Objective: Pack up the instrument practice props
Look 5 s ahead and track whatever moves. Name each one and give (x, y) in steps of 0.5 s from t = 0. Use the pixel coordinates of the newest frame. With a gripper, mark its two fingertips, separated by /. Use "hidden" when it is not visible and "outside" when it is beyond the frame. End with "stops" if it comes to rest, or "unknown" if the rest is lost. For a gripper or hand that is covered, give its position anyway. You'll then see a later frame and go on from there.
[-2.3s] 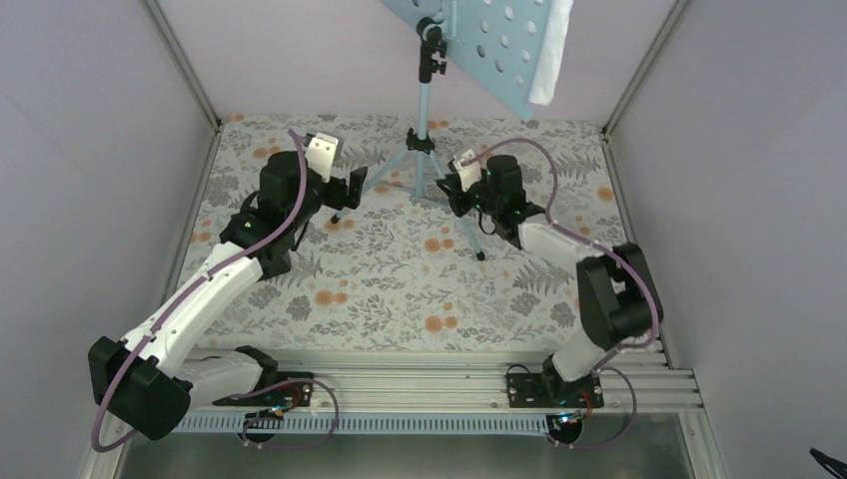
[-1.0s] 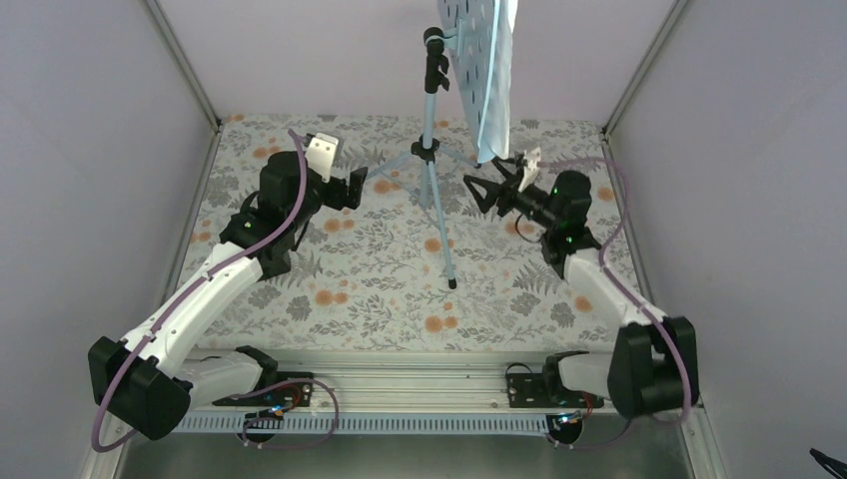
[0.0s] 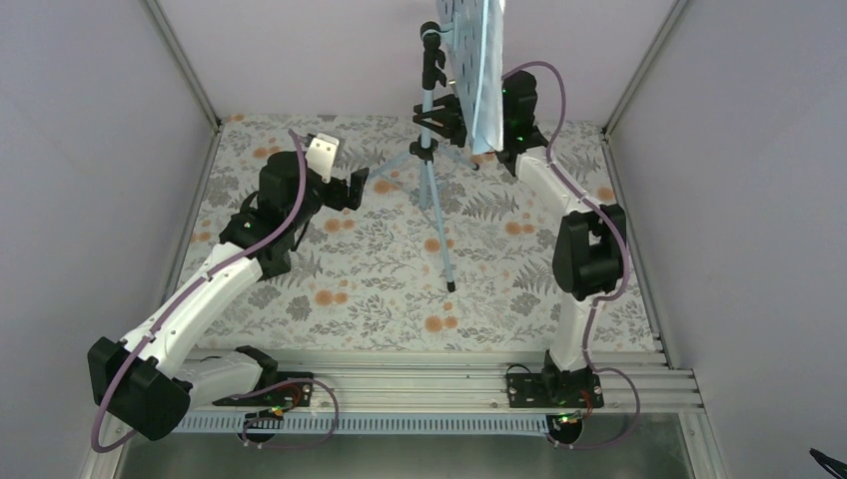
light blue music stand: (445, 114) (454, 118) (454, 120) (426, 113) (423, 112) (426, 113) (451, 118) (462, 119) (455, 116) stops
white sheet music page: (499, 60) (484, 69) (454, 75) (383, 69) (378, 69) (375, 68) (391, 60) (392, 52) (383, 50) stops
purple sheet music page: hidden hidden (540, 44) (503, 46) (500, 46) (503, 47) (532, 55) (540, 59) (529, 58) stops
robot's left gripper: (324, 154)/(367, 170) (323, 154)/(366, 170) (323, 154)/(366, 170) (323, 154)/(366, 170) (323, 154)/(366, 170) (323, 154)/(366, 170) (323, 153)/(366, 169) (300, 152)/(347, 165) (295, 157)/(342, 170) (321, 141)/(352, 159) (311, 115)/(322, 116)
robot's right gripper: (416, 117)/(416, 113) (459, 135)/(464, 131) (444, 131)/(451, 130) (406, 142)/(450, 141) (448, 194)/(480, 177) (433, 188)/(440, 179) (466, 197)/(469, 195) (450, 186)/(453, 185) (447, 200)/(476, 186) (429, 242)/(447, 219) (433, 243)/(445, 207)

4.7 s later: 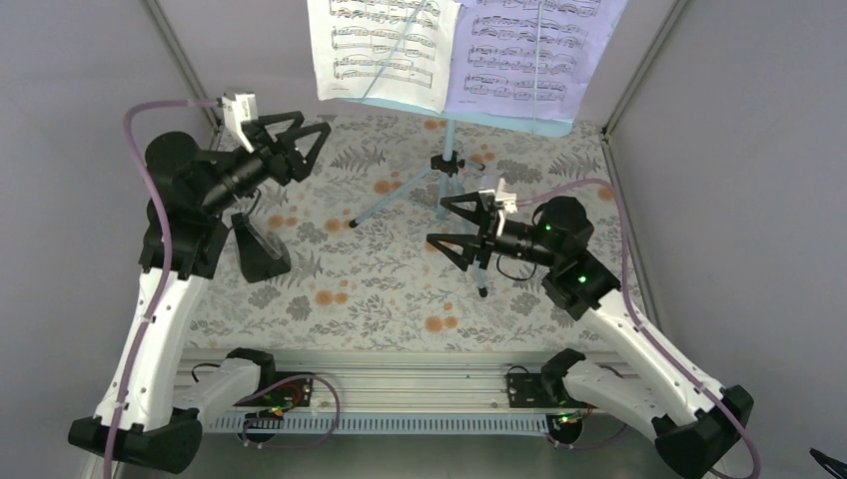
white sheet music page: (383, 50) (383, 50) (383, 50) (382, 50) (382, 50) (380, 50) (361, 51) (262, 58) (295, 127) (295, 190) (306, 197)
robot's left gripper: (302, 116)/(327, 126) (314, 112)/(324, 113) (323, 89)/(334, 90) (338, 88)/(345, 90) (345, 85)/(346, 85) (344, 87)/(345, 87) (338, 95)/(338, 95) (278, 130)/(278, 130) (292, 189)/(292, 188) (293, 217)/(304, 212) (248, 180)/(287, 170)
robot's right gripper: (428, 237)/(440, 203) (433, 246)/(444, 210) (433, 250)/(442, 214) (432, 218)/(445, 193) (403, 151)/(415, 137) (377, 75)/(393, 69) (375, 45)/(376, 45) (369, 51)/(384, 45) (374, 78)/(403, 57) (392, 97)/(418, 68) (421, 109)/(453, 74)

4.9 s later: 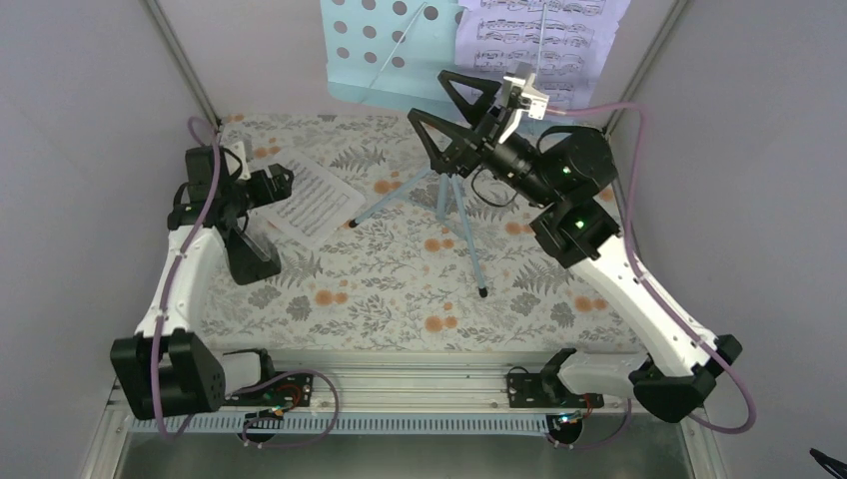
purple sheet music page: (536, 60) (536, 60) (536, 60) (536, 60) (536, 60) (534, 60) (516, 62) (457, 70) (415, 193) (401, 261) (401, 271)
robot's left gripper: (255, 185)/(292, 175) (274, 122)/(309, 127) (431, 127)/(453, 151) (429, 107)/(457, 122) (454, 99)/(471, 108) (477, 97)/(478, 98) (469, 99)/(469, 99) (412, 119)/(413, 119) (375, 256)/(375, 256) (373, 311)/(373, 311) (346, 306)/(377, 301)
robot's right gripper: (413, 111)/(442, 75) (491, 89)/(544, 76) (522, 82)/(565, 83) (513, 82)/(553, 82) (513, 82)/(545, 80) (521, 74)/(542, 74) (529, 81)/(531, 81) (529, 77)/(531, 77) (530, 76)/(532, 75) (526, 79)/(533, 79) (510, 94)/(567, 87)

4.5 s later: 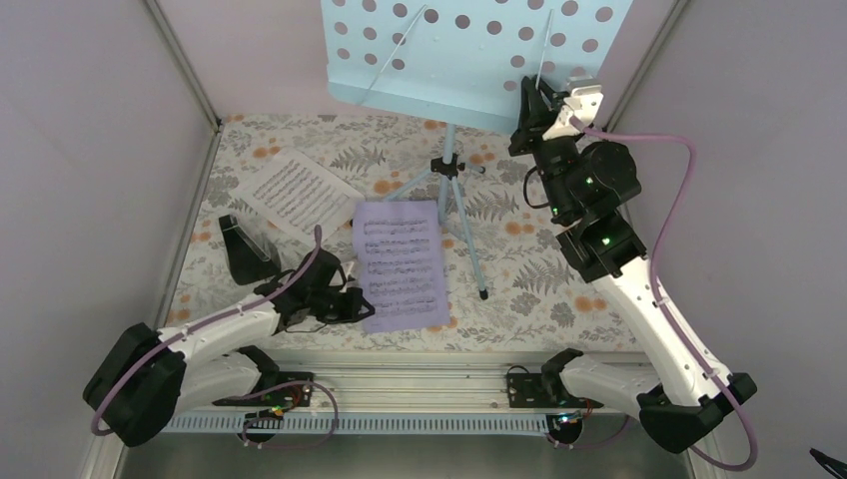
light blue music stand: (458, 118) (458, 118) (458, 118) (458, 118) (457, 117) (457, 117) (456, 116) (455, 114) (455, 114) (474, 122) (480, 127)
purple sheet music page: (400, 265) (402, 271) (403, 277) stops
robot's left gripper: (373, 311)/(373, 311) (344, 303)/(377, 298) (330, 208)/(368, 208) (277, 154)/(315, 150) (266, 165)/(307, 165) stops
robot's right gripper: (526, 80)/(533, 79) (511, 96)/(567, 88) (532, 181)/(570, 174) (471, 219)/(492, 231) (467, 162)/(474, 188) (465, 146)/(464, 170) (461, 156)/(460, 169) (459, 161)/(459, 163) (460, 161)/(460, 163) (474, 171)/(474, 172) (477, 182)/(478, 182)

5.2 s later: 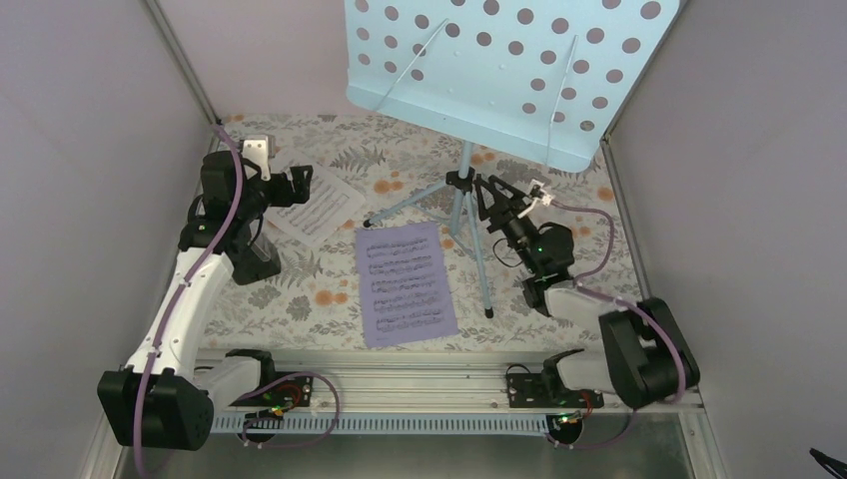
robot's right gripper: (479, 179)/(491, 177) (478, 165)/(492, 159) (475, 186)/(481, 183) (476, 183)/(477, 182) (478, 191)/(479, 189) (478, 192)/(484, 183) (483, 194)/(502, 177) (494, 192)/(498, 212) (497, 175)/(491, 206) (490, 173)/(484, 204) (484, 176)/(481, 197)

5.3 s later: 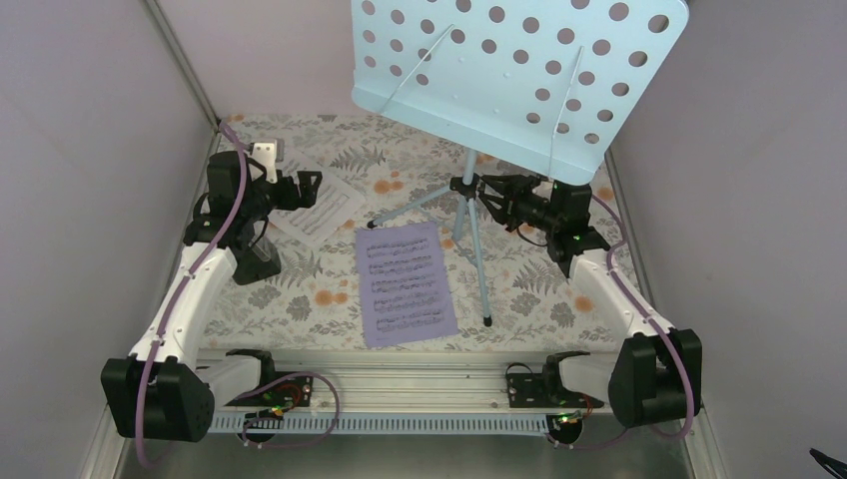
robot's right gripper: (482, 178)/(479, 194) (480, 180)/(478, 193) (482, 180)/(481, 191) (481, 179)/(482, 187) (487, 181)/(487, 208) (484, 179)/(481, 204) (481, 182)/(479, 193) (479, 184)/(479, 189) (481, 185)/(480, 188) (487, 188)/(488, 188) (498, 190)/(519, 181)

